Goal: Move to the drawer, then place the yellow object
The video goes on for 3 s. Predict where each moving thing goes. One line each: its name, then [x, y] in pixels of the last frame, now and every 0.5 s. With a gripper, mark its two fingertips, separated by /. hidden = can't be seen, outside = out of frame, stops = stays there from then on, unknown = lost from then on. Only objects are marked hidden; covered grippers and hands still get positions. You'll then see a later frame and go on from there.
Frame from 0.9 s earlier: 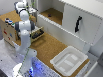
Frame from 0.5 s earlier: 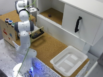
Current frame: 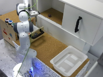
gripper: [30, 21]/[28, 22] [30, 25]/[29, 26] [31, 27]/[30, 27] [33, 23]/[29, 26] [32, 18]/[28, 21] [32, 17]/[28, 20] [32, 17]/[28, 20]

